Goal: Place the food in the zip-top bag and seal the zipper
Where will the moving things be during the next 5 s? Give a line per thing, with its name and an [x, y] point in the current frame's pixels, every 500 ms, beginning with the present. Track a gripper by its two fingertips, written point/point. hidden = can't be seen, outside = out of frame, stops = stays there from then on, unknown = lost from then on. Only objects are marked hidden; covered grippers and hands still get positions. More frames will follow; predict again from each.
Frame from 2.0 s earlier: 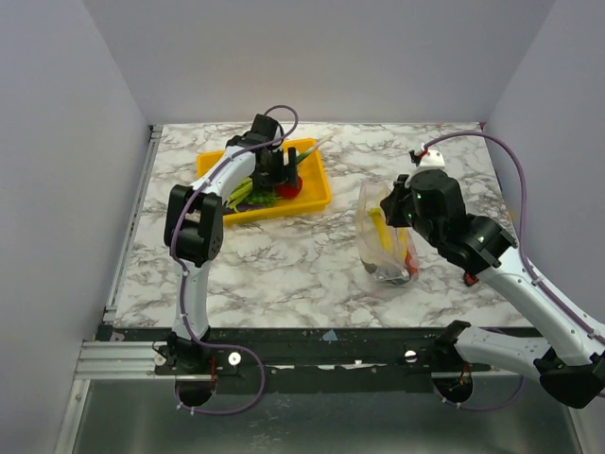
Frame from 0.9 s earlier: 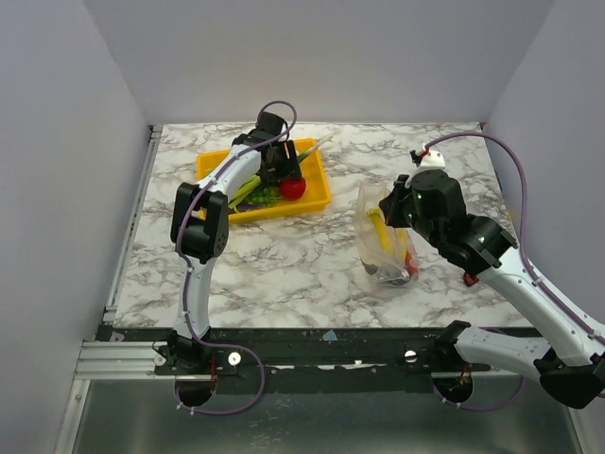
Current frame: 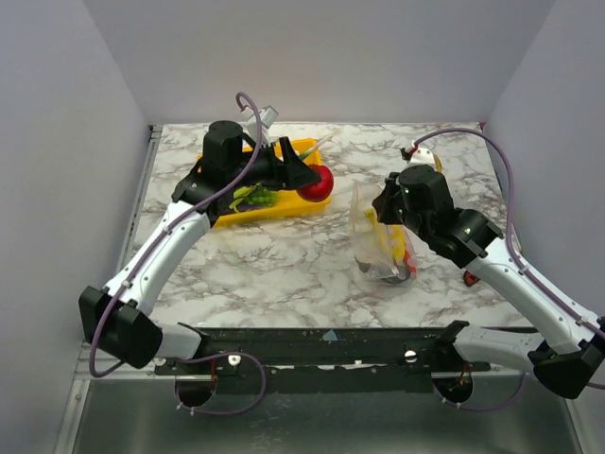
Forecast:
red tomato: [315, 183] [350, 214] [354, 215] [353, 223] [354, 230] [357, 230] [368, 226] [360, 211] [355, 205] [369, 205] [370, 209]
clear zip-top bag: [382, 237] [383, 237] [368, 230] [368, 230] [369, 229] [369, 226] [370, 223] [363, 218] [353, 218] [365, 220] [369, 220]
robot's left gripper: [304, 175]/[320, 176] [339, 199]/[351, 208] [343, 204]/[362, 205] [340, 211]/[366, 213] [334, 218]/[360, 221] [329, 225]/[354, 227] [360, 226]/[369, 226] [342, 208]/[356, 204] [340, 209]/[356, 204] [338, 202]/[369, 201] [318, 202]/[341, 200]
robot's right gripper: [375, 201]/[375, 201] [374, 199]/[374, 199] [369, 190]/[369, 190] [367, 191]/[367, 191] [368, 191]/[368, 191] [368, 191]/[368, 191] [362, 193]/[362, 193] [363, 190]/[363, 190] [368, 186]/[368, 186] [384, 183]/[385, 183] [386, 187]/[386, 187]

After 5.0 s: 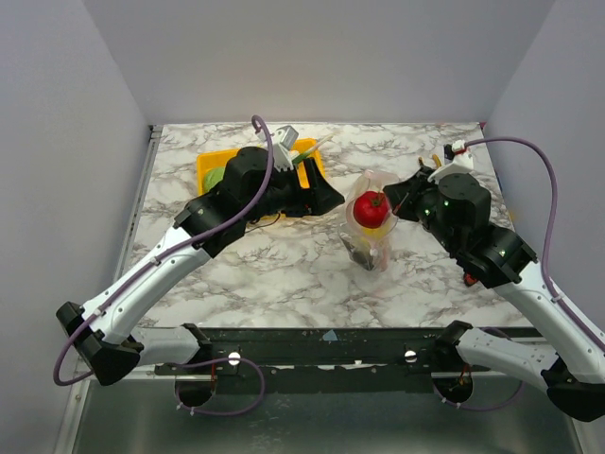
red tomato: [371, 209] [371, 210] [373, 211] [373, 212] [373, 215] [379, 221] [385, 232] [417, 246] [404, 252] [396, 250] [391, 248]
clear zip-top bag: [369, 220] [370, 221] [375, 223] [371, 224] [371, 227] [379, 222] [391, 211] [409, 226] [398, 243] [388, 241] [381, 239]
robot's left gripper: [319, 199]/[343, 198] [340, 225]/[349, 224] [350, 220]/[355, 219] [348, 223]/[355, 222] [339, 228]/[353, 226] [358, 225]/[359, 225] [374, 203]/[374, 203] [366, 215]/[377, 214] [283, 196]/[304, 194] [243, 194]/[263, 183] [242, 189]/[263, 181]
robot's right gripper: [386, 186]/[386, 186] [384, 187]/[384, 187] [383, 188]/[383, 188] [384, 190]/[384, 190] [384, 192]/[385, 192] [388, 192]/[388, 192] [427, 181]/[427, 181] [417, 201]/[417, 201] [389, 203]/[389, 203] [377, 197]/[377, 197] [358, 193]/[358, 193]

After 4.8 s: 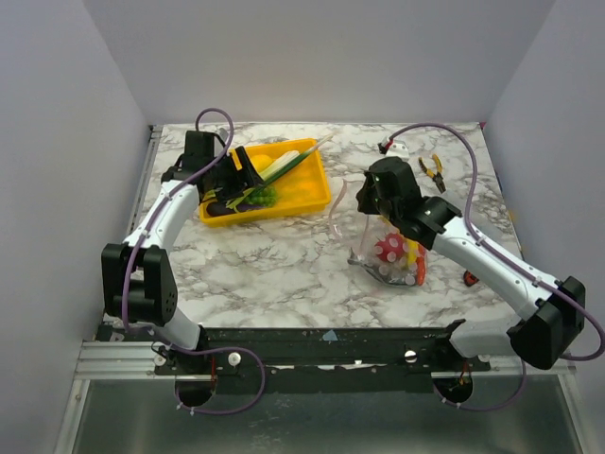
celery bunch: [258, 181] [258, 181] [258, 181] [258, 181] [259, 181] [264, 180] [270, 179] stops
yellow oval fruit: [255, 166] [255, 166] [255, 166] [256, 167] [257, 167] [263, 165] [271, 162] stops
robot's left gripper: [244, 193]/[264, 183] [238, 184]/[260, 178] [221, 187]/[247, 183] [222, 154]/[247, 150] [237, 160]/[259, 154] [251, 177]/[269, 168] [258, 175]/[270, 170] [261, 170]/[261, 170] [250, 135]/[254, 133] [220, 194]/[234, 187] [220, 217]/[230, 208]

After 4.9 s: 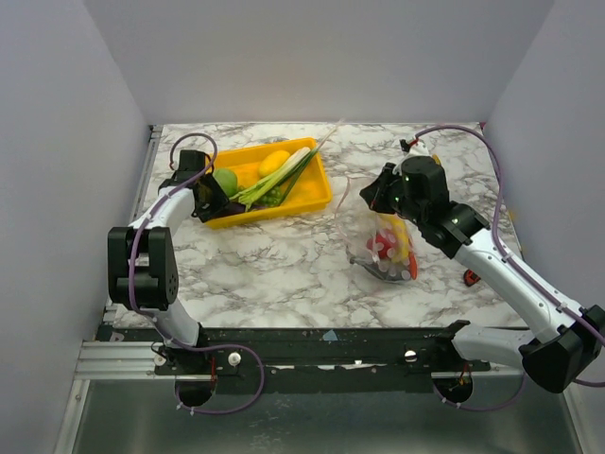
red tomato: [383, 245] [381, 245] [381, 245] [381, 245] [381, 245] [381, 245] [380, 245] [375, 244] [371, 243] stops
clear zip-top bag: [377, 234] [376, 234] [376, 234] [376, 234] [376, 234] [376, 234] [376, 234] [370, 234] [366, 234] stops
purple eggplant: [234, 207] [259, 236] [262, 242] [263, 241] [266, 237] [266, 235] [262, 229] [258, 216] [264, 206] [257, 224] [253, 231]
green grapes: [267, 197] [277, 217] [279, 219] [279, 219] [279, 219] [278, 219] [275, 219] [266, 224] stops
celery bunch: [270, 179] [276, 195] [277, 197] [277, 197] [277, 197] [277, 197] [275, 197] [273, 204] [287, 204] [296, 224] [296, 230]
yellow tray: [265, 183] [267, 204] [268, 207] stops
yellow oval fruit: [274, 163] [265, 184] [264, 186] [264, 186] [264, 186] [263, 187] [261, 189] [253, 194] [248, 198] hidden hidden
green onion: [304, 163] [297, 169] stops
green cabbage: [222, 183] hidden hidden hidden hidden hidden hidden [230, 227] stops
robot's left gripper: [217, 215]/[228, 207] [251, 247]/[263, 240] [258, 233]/[274, 228] [253, 250]/[259, 236] [253, 248]/[257, 223] [250, 245]/[252, 228] [241, 245]/[244, 229] [236, 222]/[245, 210] [239, 200]/[250, 193] [247, 209]/[263, 203] [238, 214]/[263, 207]
robot's right gripper: [363, 191]/[363, 191] [362, 193]/[362, 193] [361, 195]/[361, 195] [362, 195]/[362, 195] [363, 194]/[363, 194] [363, 194]/[363, 194] [364, 194]/[364, 194] [355, 195]/[355, 195] [350, 194]/[350, 194] stops

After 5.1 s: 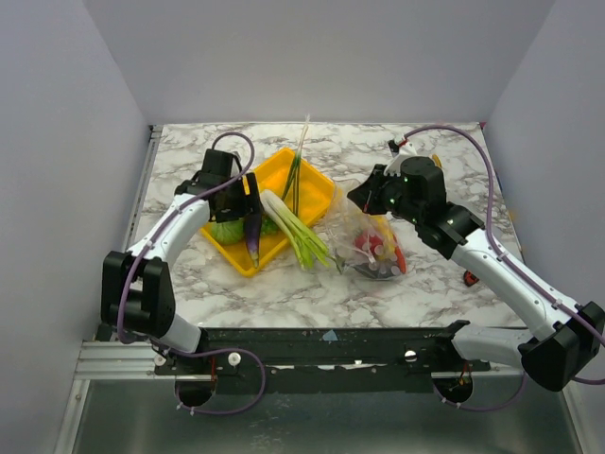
red tomato: [370, 243] [370, 243] [367, 241] [365, 240] [344, 232] [355, 220] [366, 217] [367, 218] [367, 215] [365, 210] [355, 214]
clear zip-top bag: [365, 234] [365, 234] [363, 232] [362, 230] [348, 222] [358, 209] [365, 207] [367, 207] [366, 207] [366, 206] [368, 198]
purple eggplant: [252, 232] [252, 223] [278, 204] [317, 185] [330, 177] [330, 177] [339, 177] [345, 178] [356, 183] [361, 184] [364, 219]
robot's left gripper: [240, 217]/[264, 211] [245, 227]/[259, 225] [268, 190]/[279, 187] [318, 178]/[326, 182] [330, 170]/[342, 175] [325, 170]/[339, 174] [336, 174]/[349, 178] [339, 169]/[352, 174] [335, 183]/[365, 197] [338, 197]/[351, 201] [363, 196]/[363, 197]
robot's right gripper: [350, 193]/[350, 193] [350, 194]/[350, 194] [350, 190]/[350, 190] [350, 190]/[350, 190] [353, 177]/[353, 177] [369, 165]/[369, 165] [373, 167]/[373, 167] [371, 164]/[371, 164] [373, 162]/[373, 162] [376, 163]/[376, 163] [393, 158]/[393, 158]

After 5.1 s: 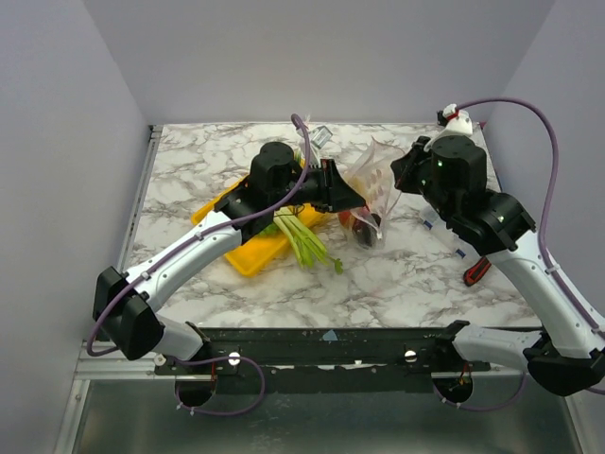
red tomato: [353, 216] [395, 221] [362, 224] [380, 227] [374, 230] [363, 232] [363, 232] [363, 232] [361, 232] stops
clear zip-top bag: [369, 196] [391, 212] [378, 209] [387, 212] [383, 214] [376, 214] [374, 214] [374, 214] [369, 214] [363, 214] [362, 215]
purple eggplant: [365, 228] [408, 242] [379, 241] [390, 245] [385, 247] [378, 247] [378, 247] [378, 247] [375, 247] [368, 248] [367, 249]
green grapes: [264, 227] [264, 227] [264, 227] [269, 226] [275, 224] [274, 225] [272, 227] [271, 227] [280, 211] [308, 177] [363, 190]
celery bunch: [296, 230] [296, 230] [296, 230] [281, 230] [261, 225] [253, 223] [252, 225] [253, 225] [257, 225] stops
robot's left gripper: [361, 199]/[365, 200] [290, 211]/[316, 208] [281, 230]/[301, 219] [281, 215]/[283, 215] [267, 206]/[270, 209] [265, 187]/[280, 202] [279, 216]/[291, 226] [278, 224]/[283, 228] [278, 210]/[278, 211] [305, 175]/[305, 176] [354, 180]/[354, 181]
robot's right gripper: [395, 162]/[395, 163] [404, 173]/[404, 173] [406, 175]/[406, 175] [408, 175]/[408, 175] [404, 178]/[405, 178] [400, 180]/[400, 180] [397, 180]/[397, 180] [394, 179]/[394, 179] [388, 178]/[388, 178] [378, 178]/[378, 178] [371, 177]/[371, 177]

